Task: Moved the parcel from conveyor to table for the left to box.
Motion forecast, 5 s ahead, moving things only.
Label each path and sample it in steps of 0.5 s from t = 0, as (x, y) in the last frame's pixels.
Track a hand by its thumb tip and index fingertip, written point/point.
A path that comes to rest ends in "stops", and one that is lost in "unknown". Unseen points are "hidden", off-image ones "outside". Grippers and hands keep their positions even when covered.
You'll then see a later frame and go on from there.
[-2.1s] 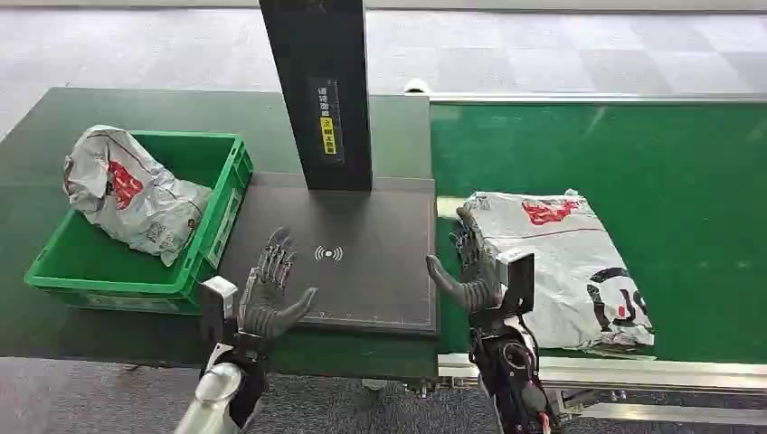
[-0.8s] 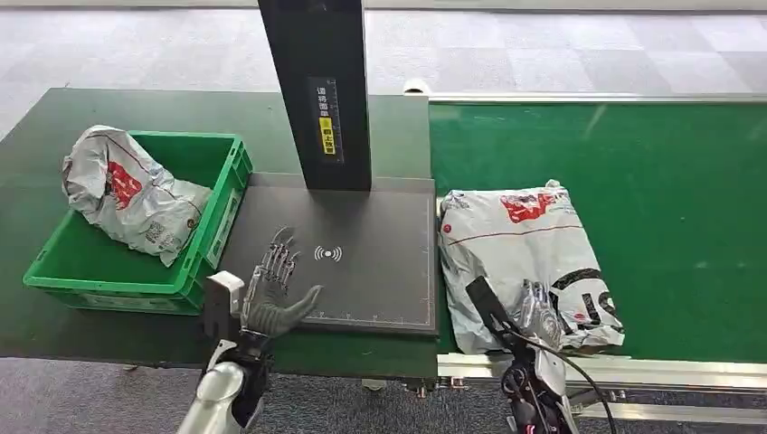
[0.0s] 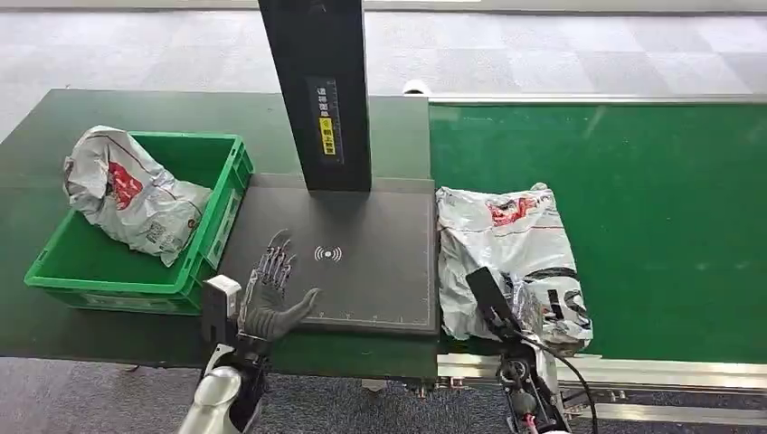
white mailer bag with red and black print: (511, 266) (531, 224) (665, 213) (526, 196) (387, 263) (375, 265) (363, 267) (355, 258) (341, 274) (337, 281) (336, 283)
left robot hand: (319, 290)/(288, 231) (313, 287)/(283, 227) (282, 262)/(236, 210) (238, 247)/(188, 211) (214, 245)/(157, 226) (214, 249)/(158, 228) (213, 253)/(158, 230) (224, 247)/(174, 219) (230, 245)/(173, 213) (247, 255)/(188, 211) (285, 277)/(236, 216)
right robot hand: (500, 297)/(509, 275) (541, 291)/(567, 265) (679, 294)/(710, 297) (563, 262)/(593, 247) (421, 281)/(442, 260) (407, 286)/(426, 264) (393, 290)/(409, 267) (381, 272)/(396, 250) (355, 314)/(358, 248) (361, 317)/(372, 234) (392, 312)/(417, 227)

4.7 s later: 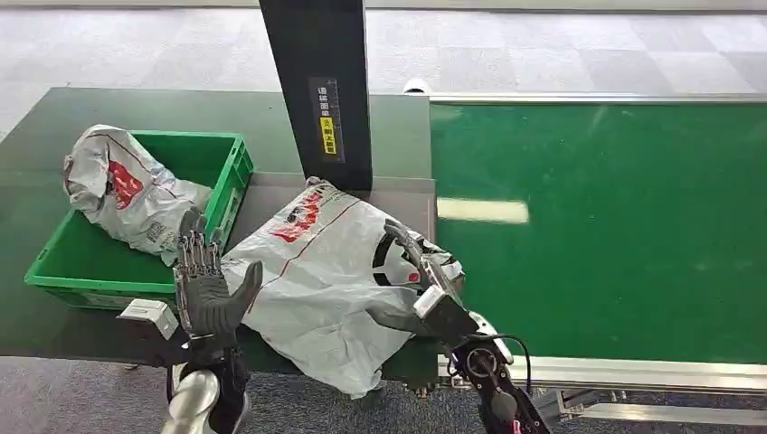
white mailer bag with red and black print: (336, 283) (336, 283) (339, 285) (345, 288) (340, 285) (297, 241) (177, 168) (155, 183) (137, 195) (117, 195) (101, 193)
left robot hand: (258, 263)/(199, 210) (303, 287)/(261, 220) (330, 307)/(306, 240) (330, 306)/(313, 267) (315, 290)/(296, 272) (251, 253)/(228, 237) (151, 204)/(121, 183) (153, 203)/(126, 182) (153, 204)/(128, 182) (128, 199)/(99, 176) (114, 190)/(83, 167)
right robot hand: (369, 311)/(387, 223) (407, 312)/(437, 229) (425, 316)/(460, 234) (428, 319)/(465, 239) (432, 317)/(470, 241) (437, 311)/(476, 236) (435, 309)/(475, 236) (436, 311)/(474, 238) stops

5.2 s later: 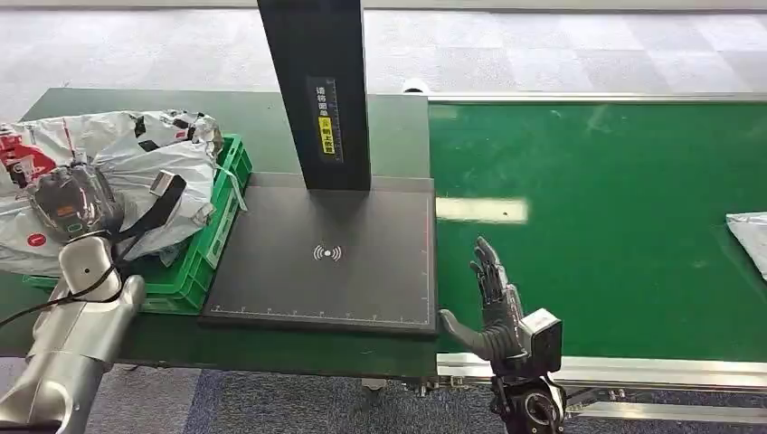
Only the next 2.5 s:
white mailer bag with red and black print: (98, 192) (108, 196) (114, 197) (123, 198) (138, 199) (135, 197)
white plastic mailer bag: (754, 240) (751, 245) (748, 250) (745, 255) (742, 259) (739, 262)
left robot hand: (115, 187)/(84, 164) (136, 200)/(112, 175) (144, 208)/(122, 184) (156, 214)/(136, 193) (186, 219)/(171, 199) (189, 215)/(174, 194)
right robot hand: (442, 312)/(481, 237) (439, 315)/(475, 240) (437, 318)/(473, 241) (434, 320)/(470, 242) stops

